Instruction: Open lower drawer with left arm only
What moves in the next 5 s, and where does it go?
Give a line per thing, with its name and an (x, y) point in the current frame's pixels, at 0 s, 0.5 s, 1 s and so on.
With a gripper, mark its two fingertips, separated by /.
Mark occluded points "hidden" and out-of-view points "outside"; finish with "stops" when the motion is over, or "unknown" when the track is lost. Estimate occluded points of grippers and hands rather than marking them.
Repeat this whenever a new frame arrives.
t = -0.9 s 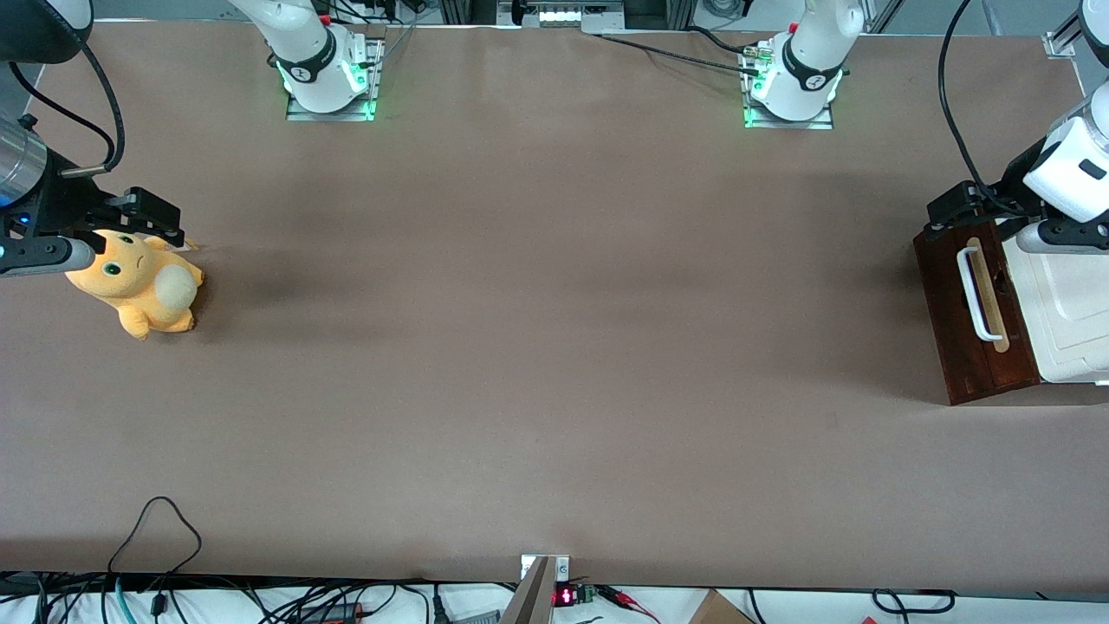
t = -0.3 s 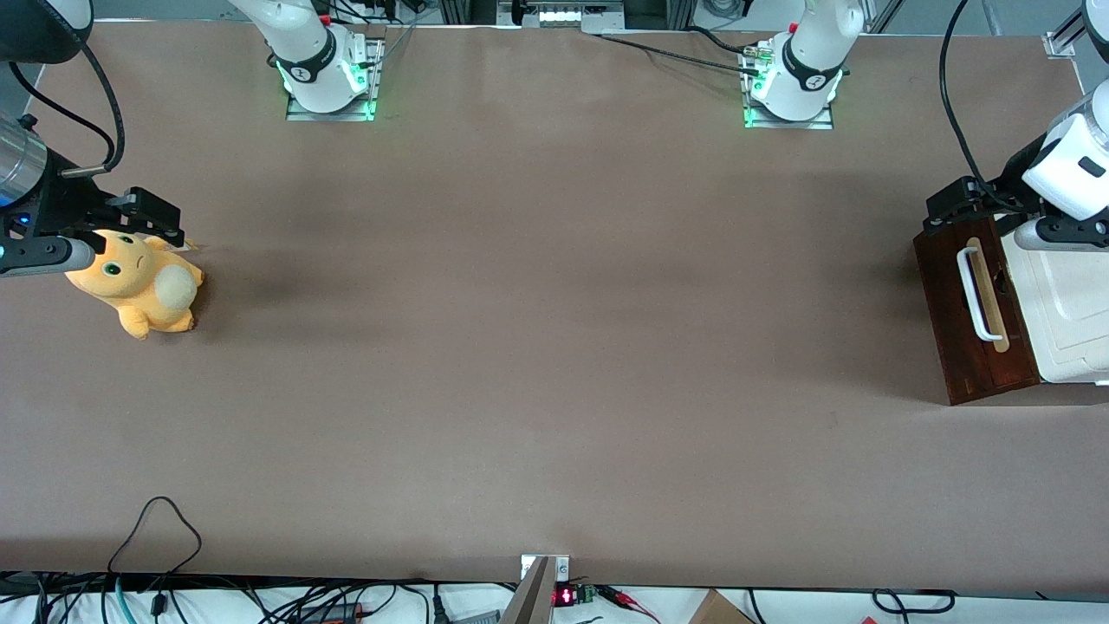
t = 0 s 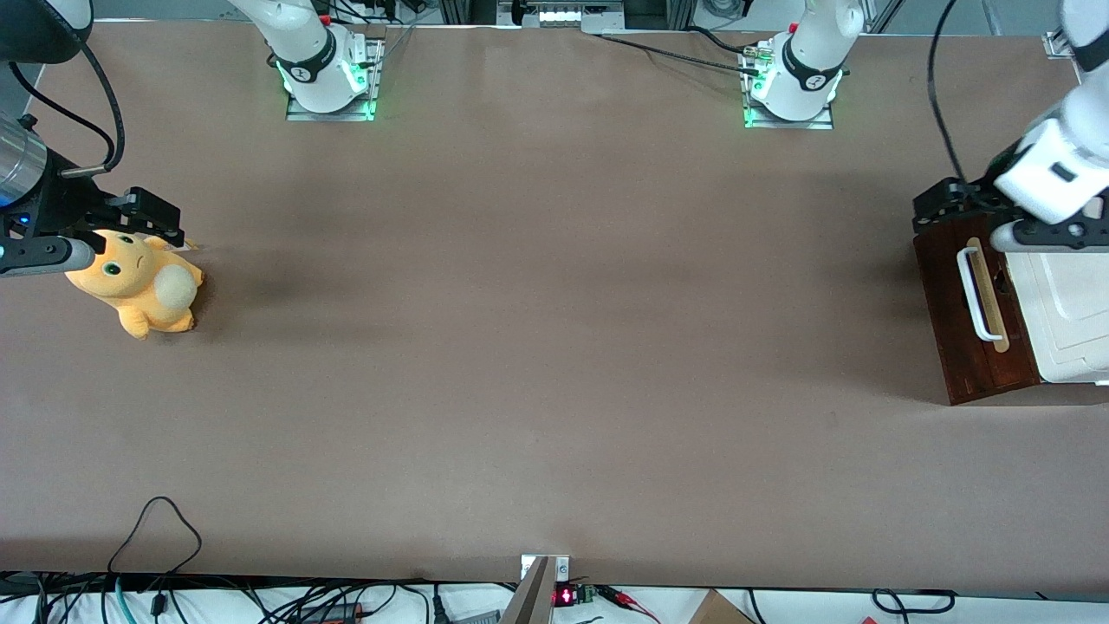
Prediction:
gripper: (917, 228)/(985, 227) (895, 250)/(963, 231) (904, 244)/(958, 224) (908, 247)/(962, 234) (936, 273)/(977, 260) (954, 283)/(992, 272) (969, 289)/(996, 282) stops

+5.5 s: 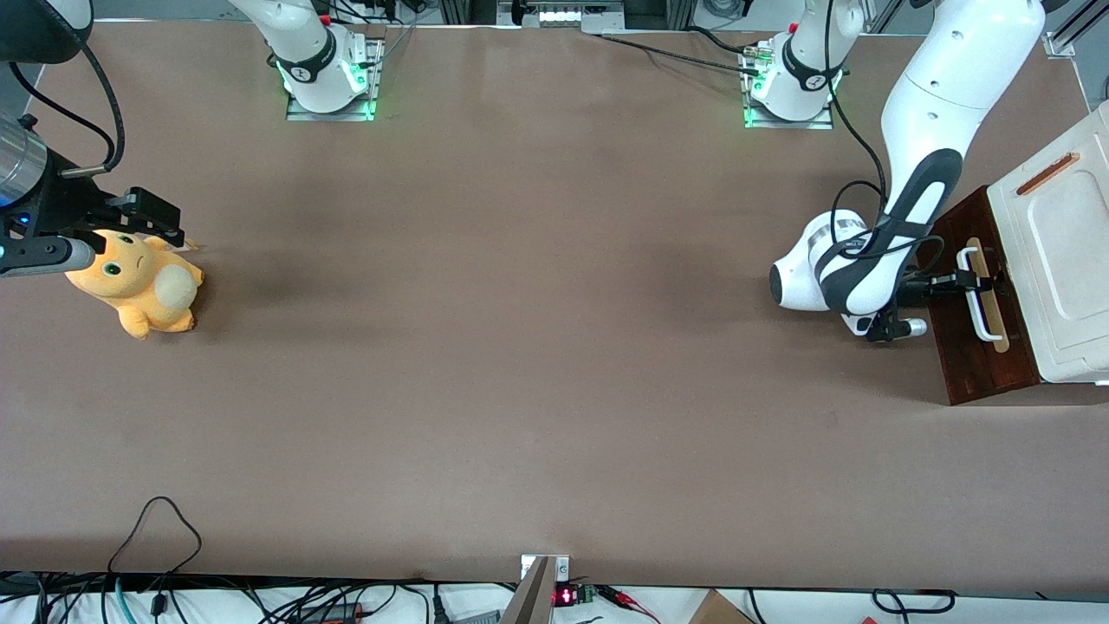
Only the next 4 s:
wooden lower drawer with white handle: (1040, 293) (1040, 293) (1019, 294) (993, 295) (971, 296) (949, 296) stops
gripper: (977, 288)/(992, 284) (982, 287)/(990, 284) (977, 288)/(981, 287) (909, 291)/(913, 290) (886, 295)/(894, 292) (872, 304)/(904, 294) (848, 315)/(895, 301) (829, 275)/(892, 260) (875, 231)/(942, 224)

